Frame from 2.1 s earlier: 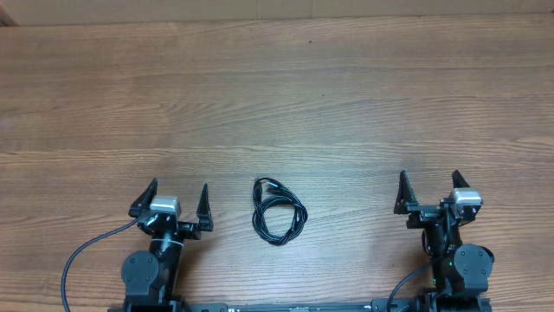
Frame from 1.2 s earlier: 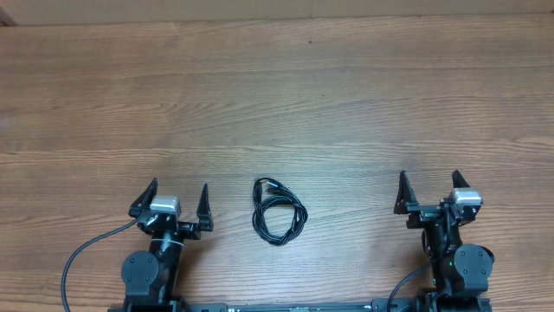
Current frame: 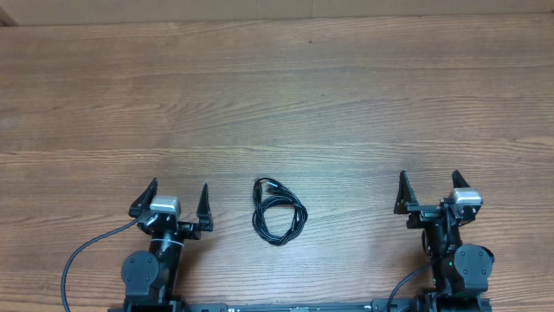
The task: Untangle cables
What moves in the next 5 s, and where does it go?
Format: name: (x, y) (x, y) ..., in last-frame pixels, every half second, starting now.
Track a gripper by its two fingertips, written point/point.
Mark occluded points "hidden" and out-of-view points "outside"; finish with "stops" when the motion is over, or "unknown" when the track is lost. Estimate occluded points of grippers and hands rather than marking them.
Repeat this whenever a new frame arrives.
robot's left gripper: (159, 181)/(205, 185) (159, 181)/(205, 185) (158, 181)/(204, 185) (147, 182)/(195, 183) (147, 183)/(195, 184) (149, 183)/(197, 184) (154, 182)/(201, 184) (164, 186)/(209, 191) (169, 187)/(213, 194) (164, 178)/(211, 186) (195, 147)/(236, 162)

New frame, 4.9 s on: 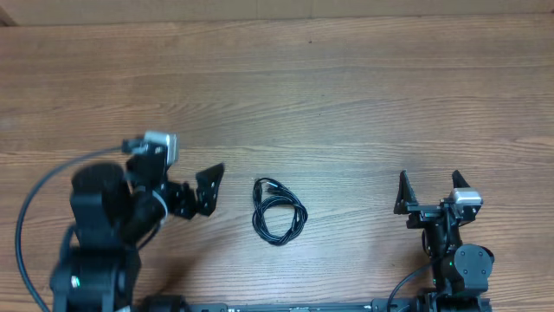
coiled black cable bundle: (278, 211) (278, 211) (278, 211) (278, 211) (278, 211) (278, 211) (278, 211) (279, 211) (281, 208) (282, 203) (281, 192)
robot's left gripper: (178, 154)/(223, 165) (221, 166)/(252, 166) (219, 213)/(257, 196) (230, 210)/(265, 198) (238, 211)/(268, 200) (249, 206)/(272, 196) (248, 205)/(269, 195) (248, 198)/(267, 189) (254, 196)/(263, 191) (251, 192)/(252, 191) (259, 179)/(260, 179)

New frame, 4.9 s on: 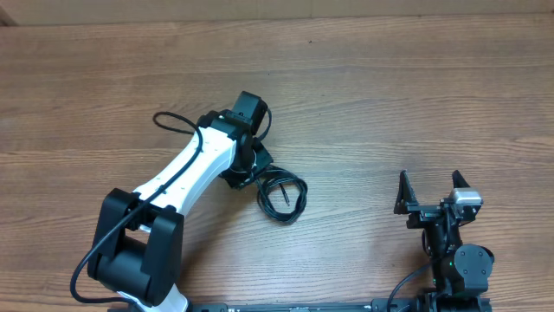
coiled black cable bundle: (280, 192) (286, 192) (287, 193) (289, 194) (290, 193) (291, 192) (291, 192) (291, 192) (292, 192) (280, 170) (269, 156)
robot's left gripper: (256, 178)/(257, 177) (261, 180)/(262, 180) (257, 185)/(266, 176) (257, 164)/(294, 157) (237, 162)/(276, 154) (254, 140)/(294, 129) (284, 155)/(326, 148) (292, 170)/(326, 155) (306, 189)/(314, 182) (301, 162)/(301, 162) (283, 127)/(295, 100)
robot's right gripper: (406, 173)/(453, 172) (380, 183)/(409, 176) (365, 198)/(377, 192) (362, 193)/(378, 204) (361, 194)/(378, 209) stops

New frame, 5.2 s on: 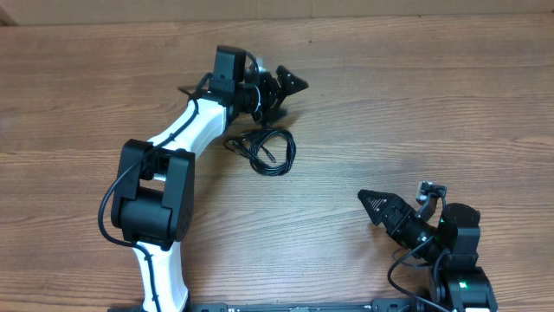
coiled black cable bundle: (266, 151) (266, 151) (266, 151) (266, 152) (269, 148) (272, 131) (278, 132) (268, 144) (271, 159) (280, 174) (283, 178)
robot's left gripper: (289, 110)/(308, 85) (259, 93)/(291, 113) (255, 103)/(269, 137) (264, 125)/(271, 149) (273, 134)/(274, 134) (267, 117)/(267, 117) (270, 123)/(271, 123) (245, 154)/(246, 153) (251, 160)/(252, 159) (261, 176)/(262, 176) (258, 180)/(259, 179)

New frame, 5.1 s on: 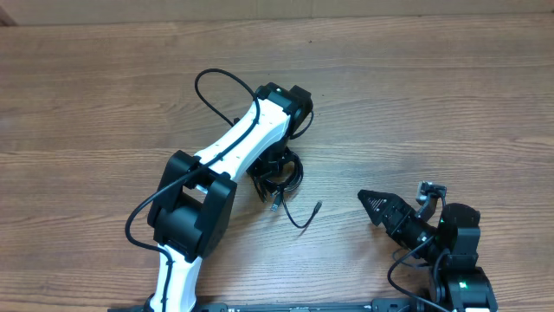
coiled black cable bundle: (283, 178) (287, 171) (306, 177) (315, 176) (309, 173) (319, 175) (335, 180) (322, 184) (294, 154) (289, 170) (288, 183)
robot's left gripper: (258, 180)/(259, 179) (263, 169)/(264, 169) (281, 169)/(281, 169) (290, 175)/(290, 175) (284, 158)/(285, 158) (290, 162)/(291, 162) (326, 168)/(327, 168) (315, 166)/(316, 167) (285, 128)/(285, 129) (240, 142)/(240, 142) (272, 172)/(272, 171)

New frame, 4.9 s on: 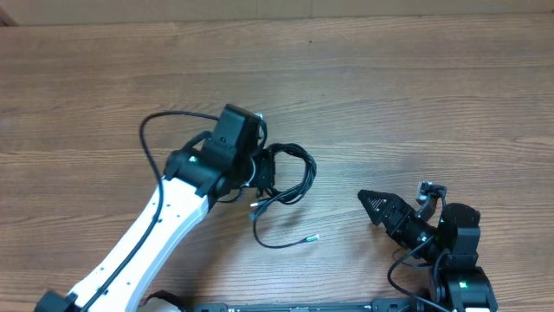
coiled black cable bundle: (286, 182) (296, 190) (299, 193) (297, 190) (295, 190) (294, 185) (295, 179) stops
robot's left gripper: (268, 169)/(269, 169) (282, 184)/(282, 184) (284, 182)/(284, 182) (280, 181)/(281, 181) (277, 183)/(277, 183) (276, 178)/(276, 178) (274, 174)/(274, 174) (277, 181)/(277, 180) stops
robot's right gripper: (361, 195)/(378, 209) (361, 194)/(378, 209) (361, 194)/(378, 209) (361, 194)/(378, 209) (406, 177)/(429, 203) (372, 177)/(383, 188) (342, 201)/(347, 207) (313, 199)/(324, 205) (294, 195)/(298, 202) (289, 194)/(289, 199) (291, 196)/(292, 205)

